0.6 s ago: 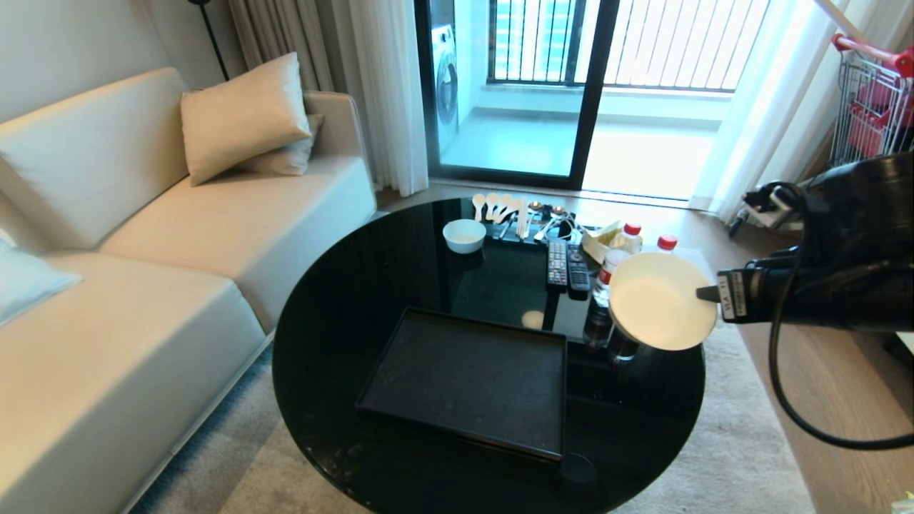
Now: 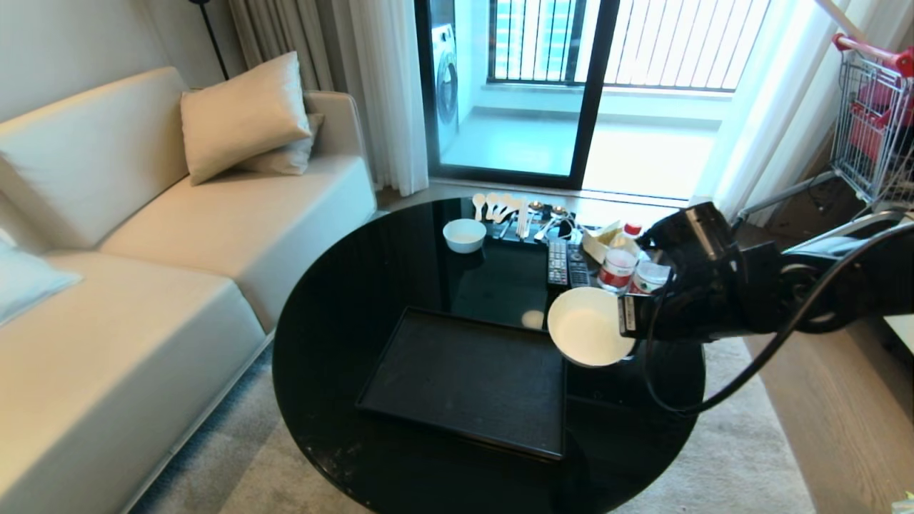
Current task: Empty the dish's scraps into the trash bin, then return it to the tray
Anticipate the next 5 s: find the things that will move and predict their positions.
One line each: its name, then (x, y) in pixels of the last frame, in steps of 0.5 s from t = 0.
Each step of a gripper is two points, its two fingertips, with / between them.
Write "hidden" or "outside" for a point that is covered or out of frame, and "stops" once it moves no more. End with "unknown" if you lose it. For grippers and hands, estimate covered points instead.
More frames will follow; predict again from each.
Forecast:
white bowl: (593, 327) (566, 339) (539, 351) (520, 360) (511, 365) (500, 368) stops
robot's right gripper: (627, 326)/(628, 326) (581, 345)/(582, 345) (556, 349)/(557, 349) (552, 361)/(553, 361) (544, 362)/(546, 362) (532, 368)/(533, 368) (529, 366)/(530, 366) (514, 363)/(545, 367) (513, 335)/(560, 342) (555, 313)/(584, 319) (605, 307)/(606, 307)

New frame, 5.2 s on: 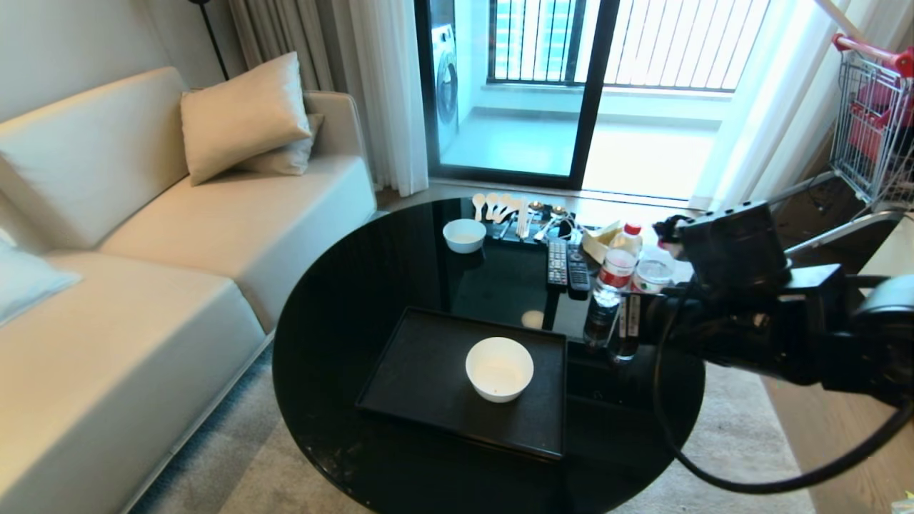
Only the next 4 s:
robot's right gripper: (627, 313)/(628, 313) (720, 324)/(722, 324) (874, 399)/(877, 399) outside outside outside outside stops

